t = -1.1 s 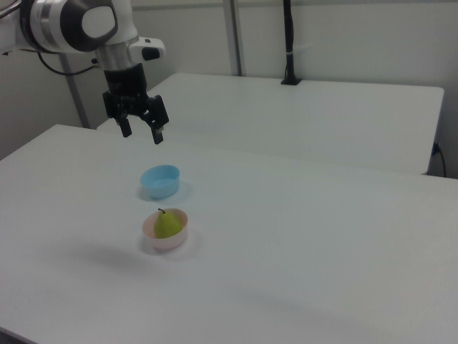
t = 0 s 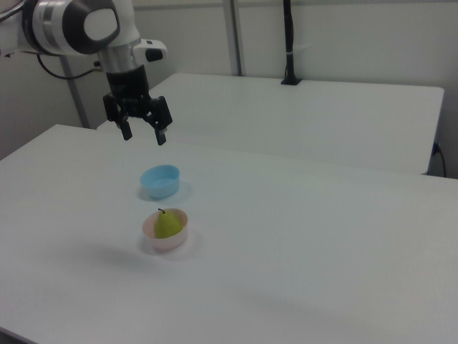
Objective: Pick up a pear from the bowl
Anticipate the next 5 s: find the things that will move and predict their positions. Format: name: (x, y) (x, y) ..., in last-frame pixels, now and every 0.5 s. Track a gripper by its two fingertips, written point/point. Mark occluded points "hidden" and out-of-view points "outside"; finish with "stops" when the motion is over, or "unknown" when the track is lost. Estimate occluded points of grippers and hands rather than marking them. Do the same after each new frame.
green pear: (168, 226) (168, 226) (168, 226) (168, 226) (165, 219) (164, 202) (168, 173) (188, 173) (230, 210) (238, 222) (241, 226)
gripper: (162, 143)/(131, 139) (171, 177)/(139, 175) (179, 214)/(149, 213) (180, 226)/(155, 227) (180, 226)/(156, 226) (172, 194)/(147, 195) (163, 151)/(138, 151) (211, 171)/(185, 170) (242, 212)/(218, 209) (253, 226)/(229, 223) (257, 218)/(226, 214)

